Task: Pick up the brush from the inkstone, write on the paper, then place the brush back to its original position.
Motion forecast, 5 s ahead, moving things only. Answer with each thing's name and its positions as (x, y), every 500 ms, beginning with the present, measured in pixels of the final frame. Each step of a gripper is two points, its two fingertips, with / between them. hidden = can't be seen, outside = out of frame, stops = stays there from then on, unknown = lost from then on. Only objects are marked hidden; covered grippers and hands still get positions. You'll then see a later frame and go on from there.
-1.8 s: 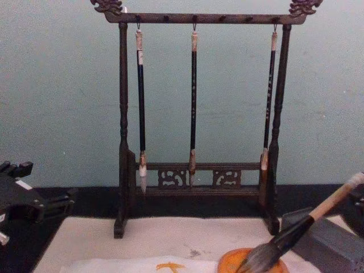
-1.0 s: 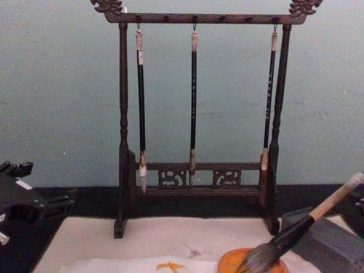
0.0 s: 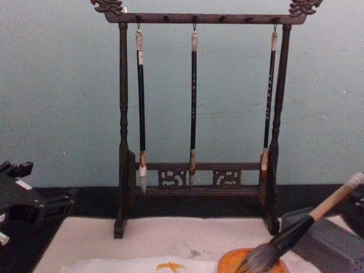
right gripper: (353, 192)/(363, 176) (354, 190)/(363, 178) (355, 187)/(363, 179) (354, 185)/(363, 181) (345, 181)/(363, 185) (338, 176)/(363, 187) (329, 170)/(363, 186) (324, 170)/(361, 187) (321, 172)/(359, 189) (321, 174)/(358, 191) (324, 177)/(354, 190)

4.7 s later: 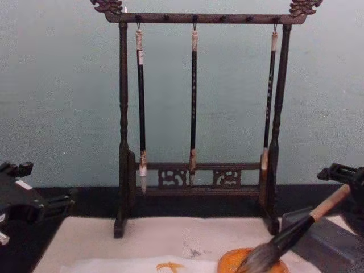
large calligraphy brush with wooden handle: (297, 227) (297, 227) (297, 226) (295, 219) (281, 188) (261, 154) (236, 142) (210, 154) (186, 168) (177, 178) (171, 185)
right gripper: (322, 175)/(358, 191) (325, 179)/(352, 190) (329, 183)/(345, 188) (328, 177)/(338, 179) (308, 139)/(319, 140) (277, 98)/(289, 98) (239, 87)/(253, 85) (210, 101)/(225, 97) (184, 118)/(200, 114) (174, 129)/(190, 123) (167, 136)/(183, 130)

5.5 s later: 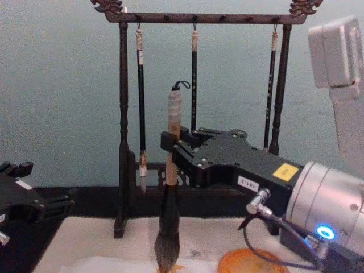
large calligraphy brush with wooden handle: (171, 189) (172, 200) (176, 208) (183, 173) (224, 167) (266, 160) (293, 190) (298, 203) (295, 211) (294, 216) (293, 219)
right gripper: (166, 140)/(182, 134) (166, 150)/(183, 143) (170, 157)/(187, 150) (181, 123)/(198, 118) (235, 113)/(249, 112) (288, 104)/(300, 106) (319, 139)/(331, 140) (327, 156)/(339, 158) (326, 167)/(337, 169) (325, 173)/(336, 175) (324, 178)/(335, 180)

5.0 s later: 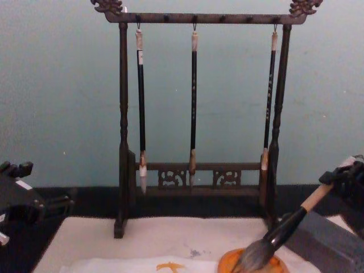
large calligraphy brush with wooden handle: (293, 219) (293, 222) (295, 224) (295, 226) stops
right gripper: (324, 178)/(335, 180) (324, 182)/(335, 184) (327, 183)/(338, 185) (322, 178)/(348, 189) (319, 172)/(354, 187) (323, 173)/(361, 189) (338, 170)/(363, 180) (346, 165)/(363, 167) (315, 181)/(363, 169) (315, 197)/(361, 179) (315, 198)/(361, 180)

